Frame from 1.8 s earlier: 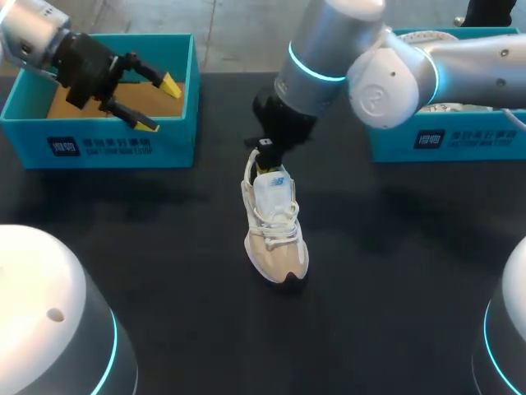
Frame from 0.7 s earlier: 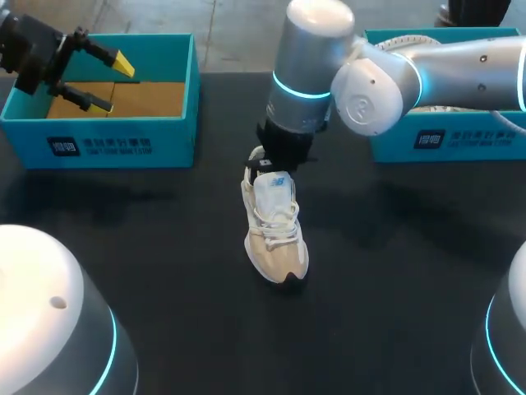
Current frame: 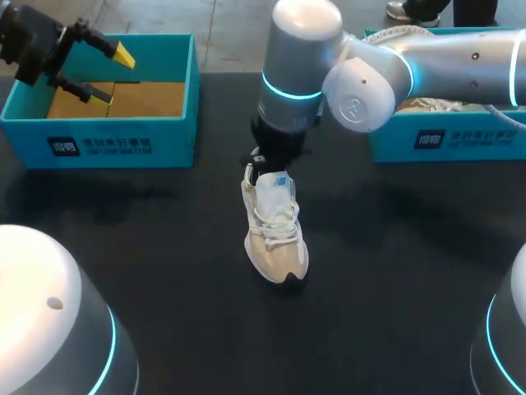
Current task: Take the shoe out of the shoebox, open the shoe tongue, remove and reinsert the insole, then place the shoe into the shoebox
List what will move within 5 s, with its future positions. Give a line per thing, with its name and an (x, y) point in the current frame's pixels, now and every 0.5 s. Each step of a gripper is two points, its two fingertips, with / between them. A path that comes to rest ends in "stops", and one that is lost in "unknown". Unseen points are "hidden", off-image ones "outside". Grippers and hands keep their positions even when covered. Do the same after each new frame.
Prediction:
robot's right gripper: (269, 191)/(269, 191) (266, 188)/(266, 188) (264, 187)/(264, 187) (262, 182)/(262, 182) (261, 184)/(261, 184) (271, 185)/(271, 185) (268, 191)/(268, 191) (260, 198)/(280, 194) (252, 201)/(292, 194) (252, 196)/(293, 187) (256, 188)/(299, 178)

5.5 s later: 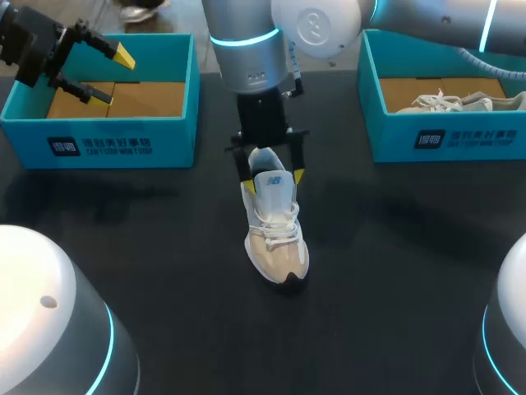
beige and white sneaker: (275, 220) (275, 220) (275, 220) (275, 220) (275, 220) (275, 220) (275, 220) (275, 220) (275, 220) (275, 220) (274, 196)
robot's right gripper: (256, 190)/(294, 182) (270, 200)/(281, 198) (270, 190)/(283, 188) (257, 177)/(273, 171) (247, 179)/(270, 156) (268, 174)/(272, 144) (267, 157)/(265, 125) (264, 158)/(261, 135) (266, 167)/(263, 148) (266, 172)/(264, 158) (263, 168)/(263, 164)

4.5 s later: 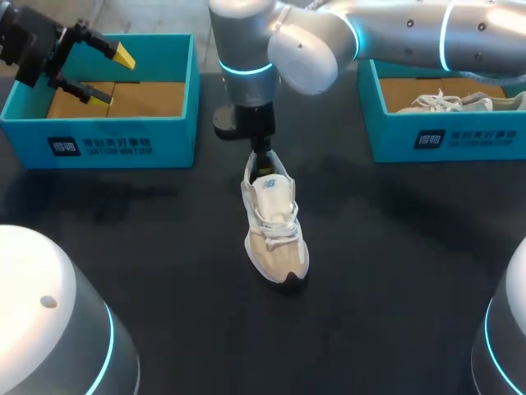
beige and white sneaker: (275, 220) (274, 196) (274, 172) (276, 153) (281, 143) (287, 133) (320, 113) (372, 87) (397, 72) (401, 71) (429, 61)
robot's right gripper: (266, 172)/(264, 158) (263, 168)/(263, 164) (269, 138)/(269, 134) (279, 96)/(279, 91) (279, 83)/(278, 78) (279, 83)/(278, 78) (304, 67)/(302, 62) (356, 44)/(355, 40) (389, 26)/(388, 21) (391, 27)/(391, 23) (421, 16)/(420, 11)

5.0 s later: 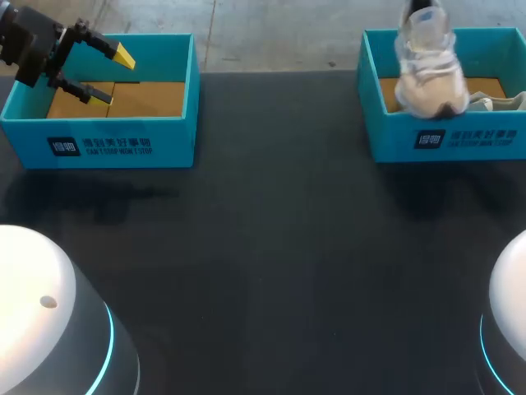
beige and white sneaker: (429, 61) (478, 48) (501, 45) (486, 47) (472, 39) (460, 39) (459, 33) (459, 27) (457, 40) (456, 52) (454, 63)
robot's right gripper: (421, 16)/(420, 11) (460, 3)/outside (491, 5)/(490, 1) (506, 12)/(507, 8) (516, 15)/(520, 11) (519, 19)/(524, 16) (517, 17)/(523, 15) (522, 18)/outside (518, 37)/(524, 36) (520, 48)/outside (517, 59)/(523, 58)

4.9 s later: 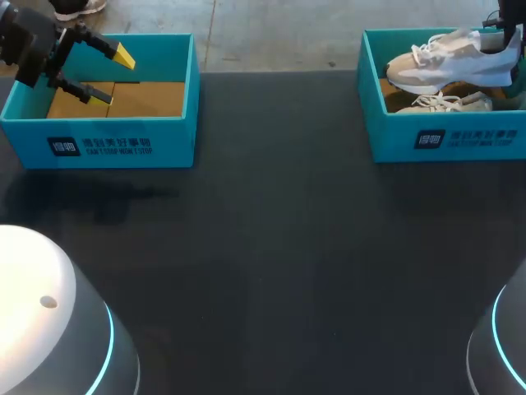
beige and white sneaker: (455, 63) (453, 67) (453, 69) (455, 61) (454, 56) (453, 60) (451, 69) (449, 76) stops
robot's right gripper: (517, 57)/(524, 55) (515, 66)/(522, 64) (516, 66)/(522, 64) (519, 55)/(524, 54) (517, 48)/(523, 47) (516, 54)/(522, 53) (511, 64)/(517, 63) (509, 74)/(515, 73) (508, 78)/(514, 77) (503, 80)/(516, 78) (483, 72)/(520, 68)

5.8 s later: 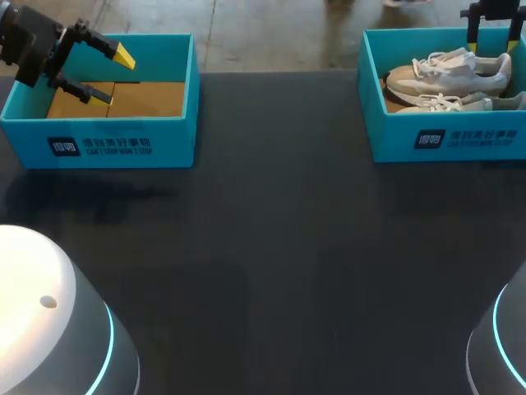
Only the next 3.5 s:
robot's left gripper: (132, 68)/(112, 101) (149, 55)/(127, 92) (156, 38)/(135, 80) (151, 32)/(142, 75) (152, 29)/(159, 67) (144, 37)/(170, 64) (141, 64)/(179, 74) (143, 98)/(184, 90)
robot's right gripper: (477, 52)/(505, 50) (469, 56)/(511, 52) (470, 58)/(512, 54) (466, 63)/(508, 58) (469, 75)/(511, 68) (479, 81)/(522, 75) (478, 89)/(521, 84) (481, 106)/(524, 99)

